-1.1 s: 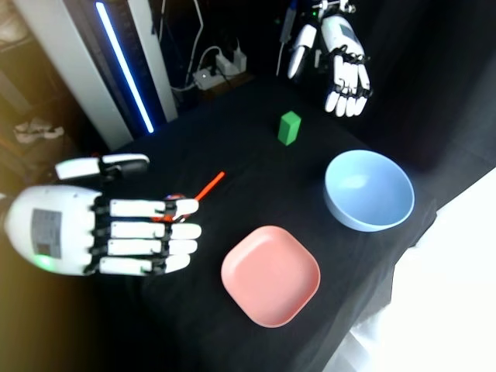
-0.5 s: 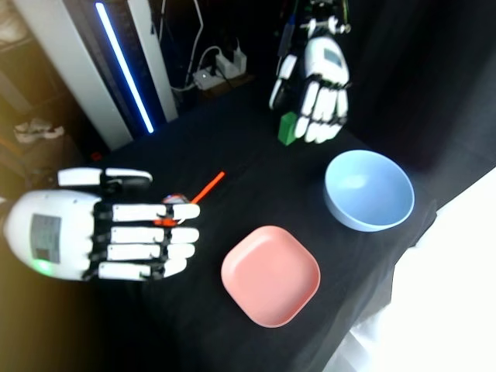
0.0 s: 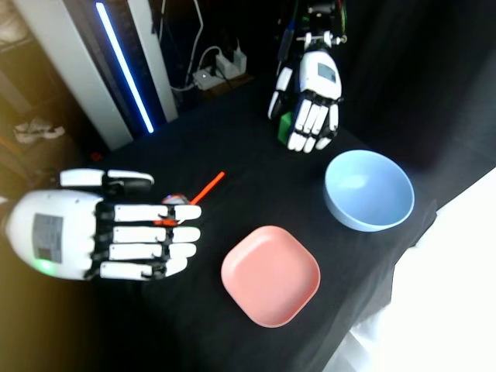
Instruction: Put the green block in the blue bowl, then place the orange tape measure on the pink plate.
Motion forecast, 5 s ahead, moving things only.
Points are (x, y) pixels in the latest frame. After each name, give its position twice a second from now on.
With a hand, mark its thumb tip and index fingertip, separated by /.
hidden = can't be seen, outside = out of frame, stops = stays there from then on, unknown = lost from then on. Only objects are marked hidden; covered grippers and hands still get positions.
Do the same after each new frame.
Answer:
green block: (289, 128) (287, 126) (288, 122) (303, 109) (341, 135) (360, 176) (357, 201) stops
left robot hand: (152, 182)/(200, 211) (153, 183)/(201, 211) (155, 183)/(203, 211) (157, 182)/(205, 209) (157, 188)/(204, 215) (159, 194)/(205, 219) (159, 185)/(206, 214) (160, 168)/(209, 194) (156, 167)/(206, 184) (156, 185)/(195, 194) (159, 188)/(191, 197)
right robot hand: (270, 117)/(291, 148) (272, 120)/(285, 143) (276, 122)/(284, 138) (291, 117)/(297, 133) (324, 138)/(334, 154) (344, 172)/(361, 193) (334, 166)/(363, 194) (308, 117)/(340, 140) (281, 79)/(325, 98) (277, 78)/(320, 96) (276, 77)/(318, 97)

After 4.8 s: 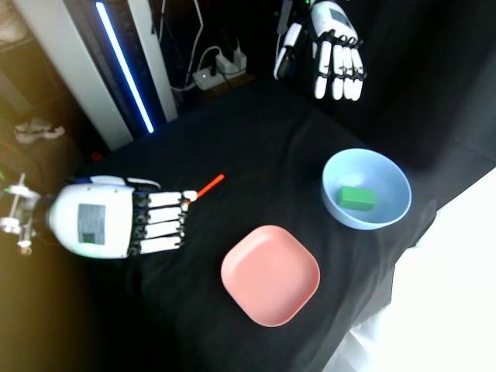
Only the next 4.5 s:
orange tape measure: (167, 212) (164, 212) (164, 212) (192, 220) (220, 228) (245, 240) (264, 264) (282, 288) stops
left robot hand: (159, 188)/(195, 196) (160, 190)/(185, 198) (163, 189)/(188, 198) (196, 194)/(225, 205) (229, 200)/(262, 212) (258, 204)/(299, 222) (268, 208)/(335, 243) (277, 211)/(372, 263) (208, 172)/(270, 214) (138, 133)/(167, 164)
right robot hand: (277, 77)/(319, 97) (275, 77)/(316, 98) (274, 79)/(315, 100) (273, 80)/(313, 102) (272, 81)/(311, 104) (271, 81)/(309, 105) (273, 81)/(309, 105) (274, 81)/(309, 105) (274, 77)/(335, 96) (274, 72)/(360, 88)

